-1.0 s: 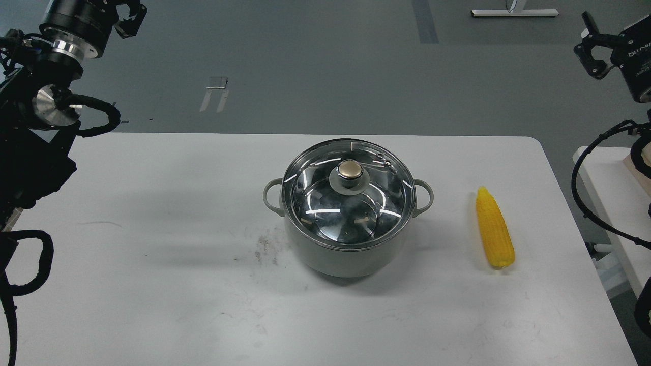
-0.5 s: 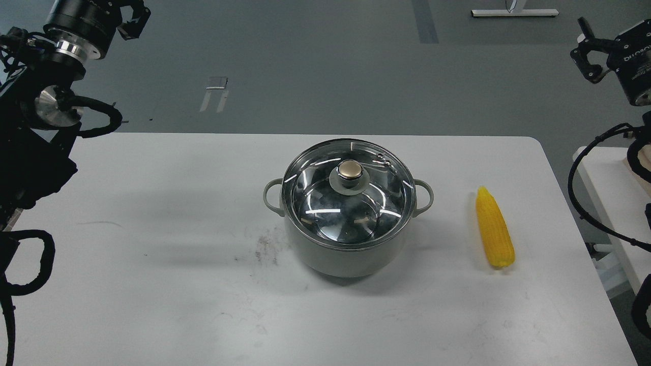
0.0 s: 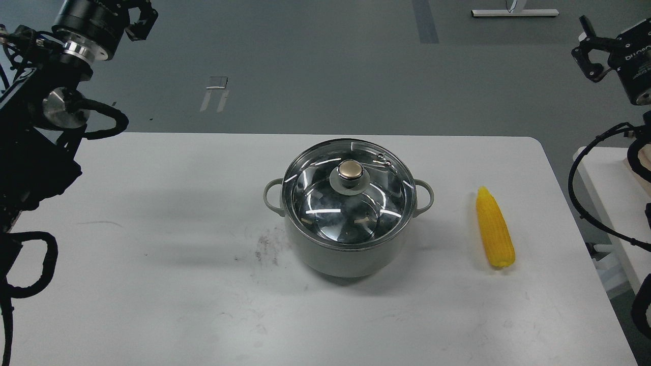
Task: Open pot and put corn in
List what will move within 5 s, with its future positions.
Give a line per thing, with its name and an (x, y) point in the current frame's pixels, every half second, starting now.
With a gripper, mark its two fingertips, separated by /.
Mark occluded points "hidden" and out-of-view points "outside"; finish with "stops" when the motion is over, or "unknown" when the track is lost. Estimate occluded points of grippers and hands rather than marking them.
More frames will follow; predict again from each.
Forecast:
glass pot lid: (349, 192) (349, 192) (349, 192) (349, 192) (349, 192) (349, 188) (316, 153) (162, 161) (135, 223) (147, 224) (148, 226)
robot's left gripper: outside outside (358, 159)/(338, 122) (377, 180)/(358, 151) (366, 185)/(352, 162) (366, 174)/(362, 167) (331, 126)/(327, 120) (171, 139)/(165, 135) (144, 198)/(137, 195) (162, 206)/(135, 196) (141, 81)/(112, 83)
robot's right gripper: outside/(588, 17) outside/(589, 22) outside/(587, 24) outside/(588, 25) outside/(586, 24) outside/(587, 23) outside/(588, 22) outside/(586, 25) outside/(584, 32) outside/(582, 36) outside/(596, 28)

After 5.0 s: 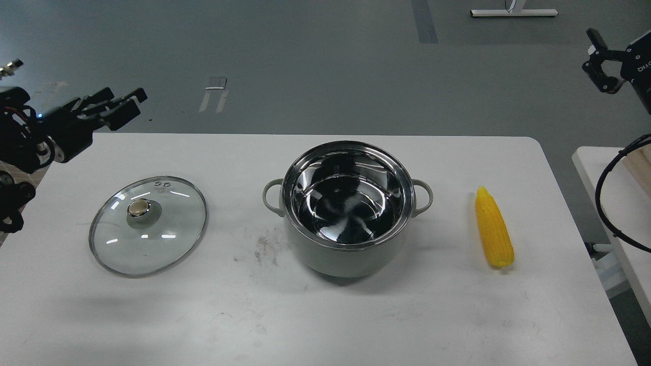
yellow corn cob: (494, 228) (494, 228) (494, 228) (495, 228) (498, 216) (475, 123) (354, 175) (354, 194) (346, 210) stops
robot's left gripper: (142, 88)/(112, 89) outside outside outside outside outside outside outside outside outside outside
robot's right gripper: outside/(595, 29) (584, 23)/(589, 63) (513, 153)/(552, 158) (477, 210)/(508, 213) (491, 218)/(491, 218) (455, 109)/(455, 109) (337, 169)/(346, 167) (330, 184)/(365, 175) (331, 118)/(369, 118) outside outside

